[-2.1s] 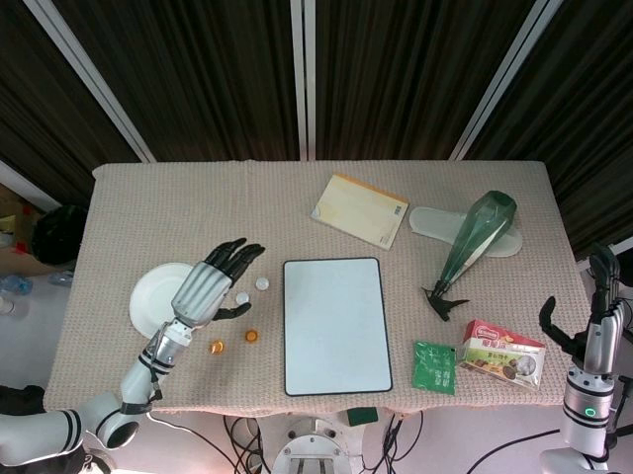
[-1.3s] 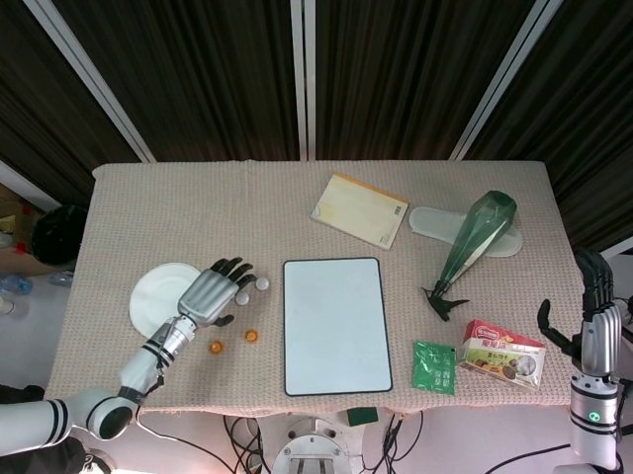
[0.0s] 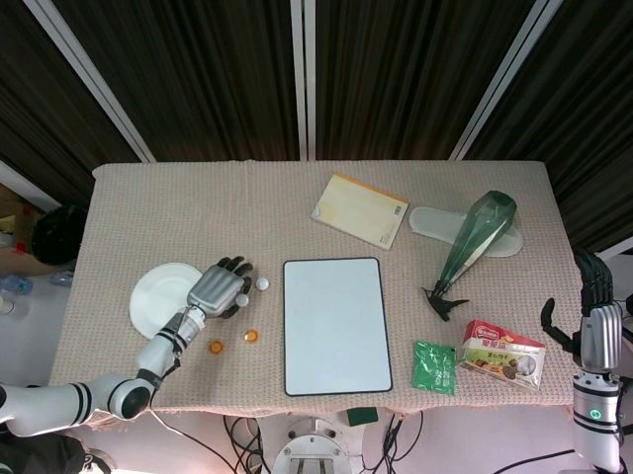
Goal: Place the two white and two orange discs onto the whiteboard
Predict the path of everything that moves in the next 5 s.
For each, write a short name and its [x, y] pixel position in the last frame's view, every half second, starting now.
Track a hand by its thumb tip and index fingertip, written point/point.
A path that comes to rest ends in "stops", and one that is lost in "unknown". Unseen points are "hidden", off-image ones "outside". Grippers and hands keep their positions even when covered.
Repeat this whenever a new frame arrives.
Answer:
white disc: [242, 300] [246, 299] [300, 299] [320, 295] [324, 292] stops
white disc: [262, 283] [262, 283] hidden [262, 283] [262, 283] hidden [262, 284] [260, 286] [264, 286] [283, 282] [316, 281]
left robot hand: [238, 306]/[245, 292] [242, 305]/[249, 291] [295, 305]/[305, 291] [315, 300]/[325, 288] [311, 294]/[326, 276] [279, 289]/[298, 265] [252, 290]/[265, 271] [256, 293]/[263, 278] [260, 293]/[267, 279] [279, 289]/[287, 275] [311, 287]/[320, 274]
right robot hand: [551, 298]/[576, 252] [552, 299]/[577, 254] [548, 298]/[571, 255] [553, 298]/[578, 253] [556, 296]/[581, 253] [554, 297]/[577, 254] [547, 297]/[568, 254] [544, 298]/[565, 254] [543, 297]/[563, 253] [541, 297]/[560, 253] [546, 297]/[567, 253]

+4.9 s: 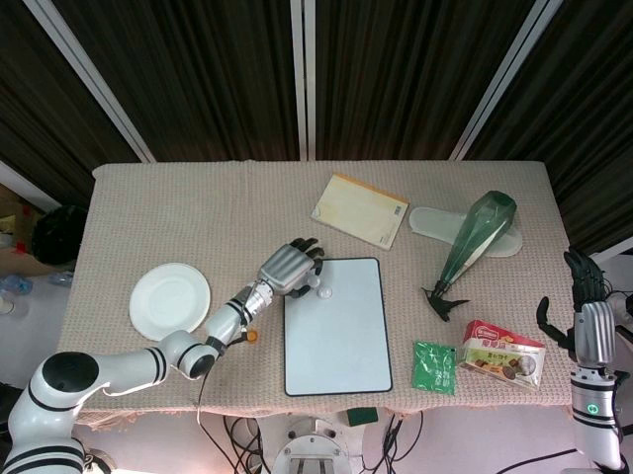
left robot hand: [309, 287]/[318, 274] [320, 286]/[329, 274] [321, 285]/[329, 273] [320, 286]/[330, 273] [320, 286]/[331, 272] [318, 285]/[331, 271] [259, 294]/[275, 269] [206, 348]/[219, 323] [211, 357]/[225, 331] [212, 360]/[224, 336] [213, 356]/[220, 340]

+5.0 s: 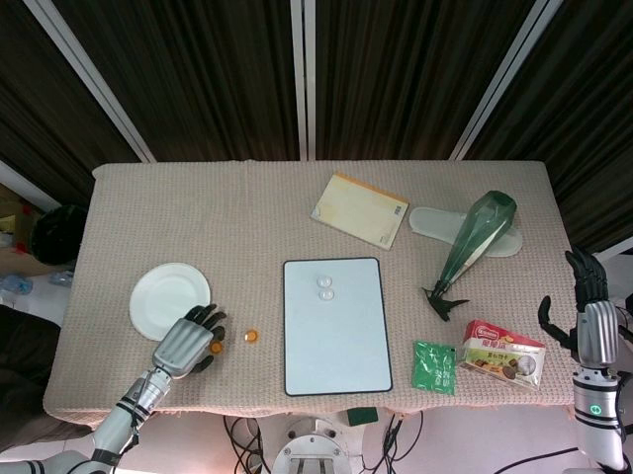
orange disc: [216, 347] [219, 342] [257, 297] [288, 285] [300, 281] stops
left robot hand: [213, 356]/[220, 340] [216, 350]/[223, 335] [253, 305]/[262, 290] [284, 292]/[293, 279] [298, 288]/[305, 275] [300, 287]/[310, 273] [291, 291]/[307, 268] [255, 311]/[271, 285] [235, 341]/[251, 315] [240, 349]/[254, 327] [248, 347]/[258, 329]
human hand: outside [14, 247]/[16, 244] [55, 204]/[61, 202] [59, 222]/[68, 216] [5, 250]/[22, 252] outside outside outside outside outside outside

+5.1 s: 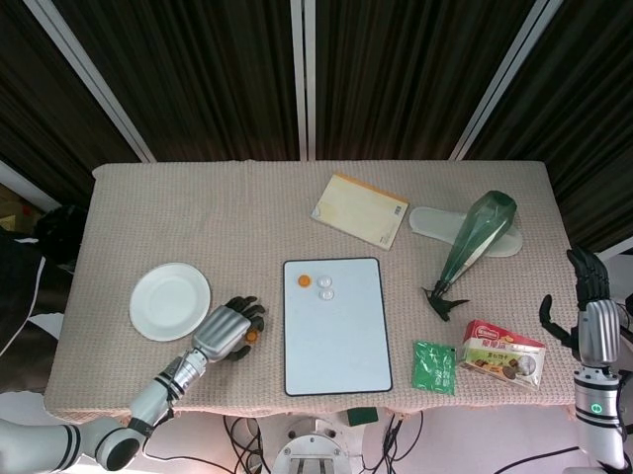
orange disc: [251, 336] [251, 336] [249, 335] [272, 321] [307, 295] [312, 290] [310, 291] stops
left robot hand: [249, 347]/[259, 330] [249, 345]/[257, 331] [248, 343]/[255, 330] [270, 330]/[280, 317] [305, 303]/[315, 291] [310, 298]/[318, 286] [309, 299]/[317, 287] [307, 300]/[315, 288] [305, 300]/[314, 288] [303, 301]/[317, 284] [293, 305]/[312, 284]
human hand: outside outside outside outside outside outside outside [2, 277]/[8, 277] [46, 249]/[50, 244] [39, 244]/[43, 240] [33, 244]/[37, 243]

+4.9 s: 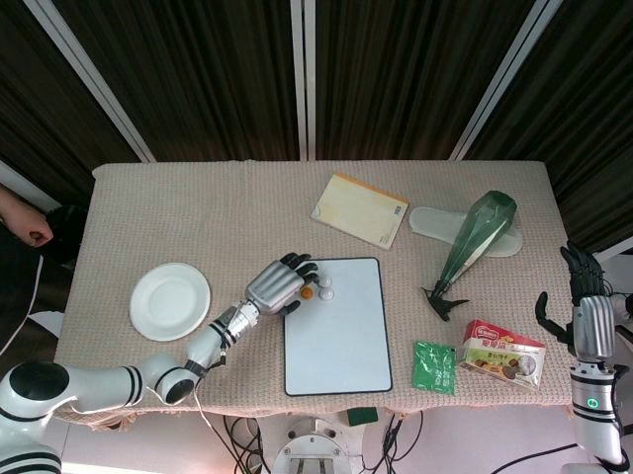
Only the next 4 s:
left robot hand: [299, 302]/[318, 282] [280, 315]/[301, 290] [273, 322]/[301, 298] [289, 320]/[318, 295] [292, 320]/[318, 297] [290, 320]/[314, 298] [289, 318]/[314, 296] [277, 314]/[299, 281] [217, 321]/[216, 265]
right robot hand: [544, 292]/[562, 248] [543, 293]/[560, 248] [544, 293]/[562, 249] [544, 293]/[562, 249] [545, 293]/[562, 249] [545, 293]/[562, 249] [544, 292]/[562, 248] [544, 295]/[563, 250] [540, 306]/[564, 257]
human hand: [34, 244]/[38, 242] [32, 244]/[36, 243] [32, 242]/[38, 236] [29, 238]/[36, 236] [28, 238]/[36, 235] [28, 238]/[34, 233] stops

